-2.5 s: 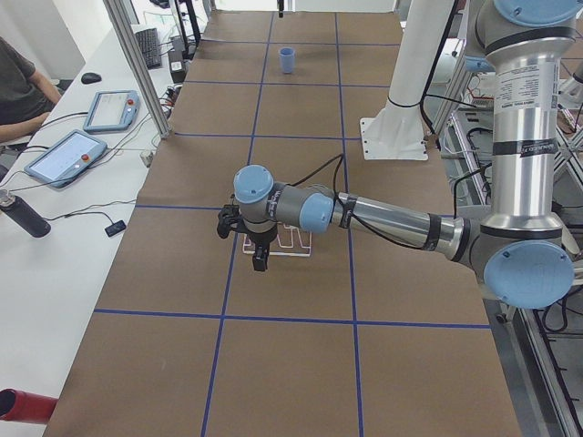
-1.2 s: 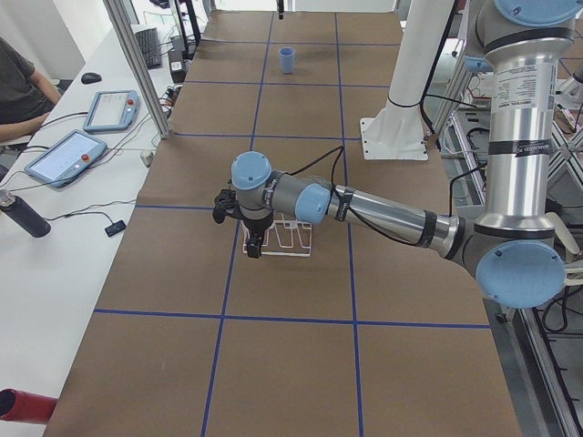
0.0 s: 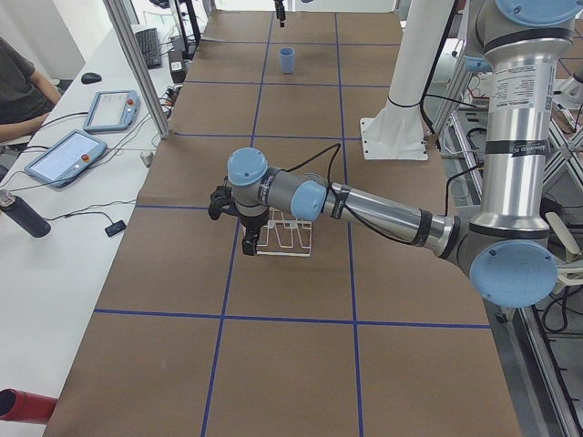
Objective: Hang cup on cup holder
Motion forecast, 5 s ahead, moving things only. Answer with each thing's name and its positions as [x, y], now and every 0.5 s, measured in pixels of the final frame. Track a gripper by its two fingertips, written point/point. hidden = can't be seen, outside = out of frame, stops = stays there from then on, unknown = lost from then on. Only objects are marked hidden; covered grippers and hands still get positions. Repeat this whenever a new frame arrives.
light blue cup: [287, 60] [287, 60] [287, 60] [287, 60] [287, 60] [286, 59] [284, 54] [282, 51] [279, 47] [279, 43] [281, 38]
robot's left gripper: [253, 251]/[261, 224] [253, 252]/[261, 224] [254, 253]/[261, 225] [253, 253]/[260, 225] [253, 252]/[260, 225] [253, 252]/[260, 225] [252, 252]/[259, 224] [252, 250]/[258, 223] [245, 233]/[248, 205] [244, 195]/[243, 168] [252, 147]/[249, 123]
robot's right gripper: [281, 27]/[277, 19] [281, 37]/[277, 30] [284, 45]/[280, 38] [286, 52]/[282, 44] [287, 55]/[283, 46] [287, 56]/[284, 49] [282, 49]/[282, 48] [279, 39]/[279, 39] [278, 39]/[278, 39] [277, 35]/[277, 35] [282, 31]/[282, 31]

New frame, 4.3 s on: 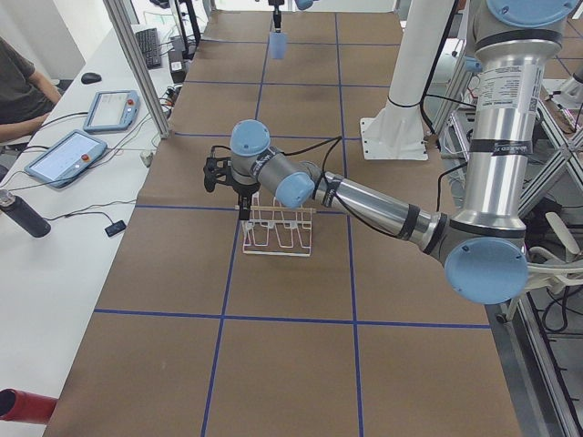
light blue cup: [278, 46] [280, 40] [280, 42] [277, 49] [275, 56] [278, 57] [283, 56] [287, 50] [291, 45] [296, 42] [303, 43]
robot's left gripper: [243, 217]/[245, 190] [247, 166]/[245, 141] [256, 136]/[254, 111] [257, 128]/[255, 103] [256, 126]/[254, 102] [261, 115]/[257, 90] [270, 91]/[262, 67] [279, 76]/[268, 54] [294, 69]/[283, 48] [297, 62]/[287, 42] [299, 61]/[289, 41]
robot's right gripper: [277, 37]/[277, 37] [279, 33]/[279, 33] [284, 29]/[284, 30] [279, 35]/[279, 35] [275, 53]/[275, 53] [282, 61]/[282, 62] [287, 56]/[287, 56] [292, 48]/[292, 49] [294, 44]/[295, 45] [303, 47]/[304, 48] [307, 46]/[307, 47]

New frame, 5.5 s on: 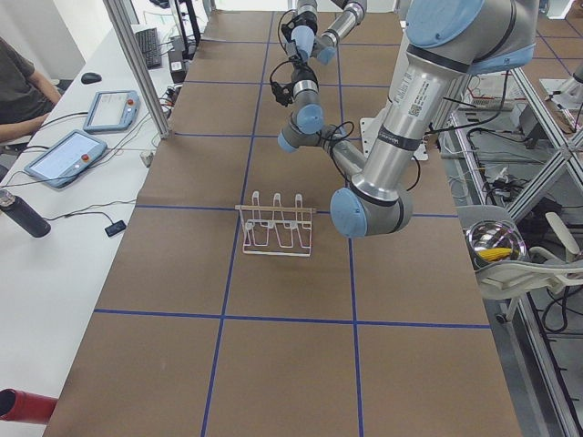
light blue cup: [302, 42] [302, 42] [302, 42] [296, 45] [271, 59] [233, 88] [216, 123] [227, 145] [238, 167] [246, 180] [250, 184]
robot's left gripper: [304, 61]/[293, 42] [304, 60]/[294, 41] [303, 59]/[295, 44] [301, 60]/[293, 45] [275, 73]/[270, 56] [237, 102]/[234, 81] [212, 130]/[210, 109] [222, 151]/[222, 132] [239, 173]/[240, 157] [243, 181]/[243, 165] [247, 185]/[247, 170]
robot's right gripper: [306, 46]/[306, 47] [305, 48]/[306, 49] [303, 44]/[306, 50] [294, 23]/[305, 44] [287, 28]/[291, 47] [266, 31]/[265, 43] [260, 34]/[258, 36] [257, 27]/[254, 23] [261, 25]/[257, 20] [263, 15]/[260, 9] [265, 12]/[262, 6]

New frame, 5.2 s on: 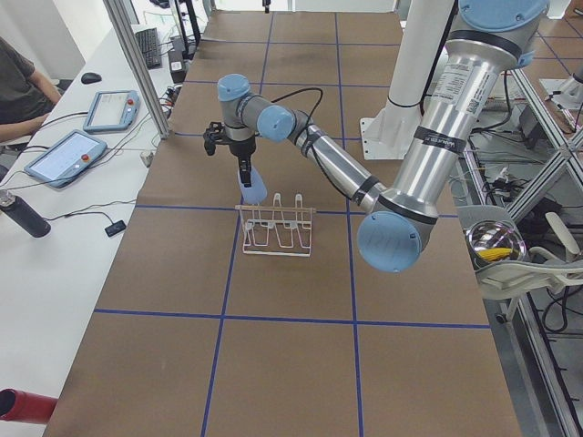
light blue cup: [252, 186] [253, 191] [254, 197] [255, 203] [256, 204] [257, 205] hidden hidden hidden hidden hidden
robot's left gripper: [248, 186]/[248, 171] [243, 194]/[244, 178] [244, 199]/[244, 183] [248, 203]/[248, 188] [250, 194]/[251, 173] [247, 194]/[251, 172] [237, 236]/[250, 212] [239, 276]/[253, 250] [239, 280]/[253, 253] [246, 271]/[257, 242] [254, 268]/[264, 239]
robot's right gripper: [265, 13]/[262, 7] [265, 13]/[263, 7] [265, 12]/[262, 6] [264, 12]/[261, 6] [264, 11]/[261, 6] [262, 10]/[260, 4] [262, 6]/outside [266, 6]/outside [269, 5]/outside [273, 8]/outside [279, 10]/[278, 2]

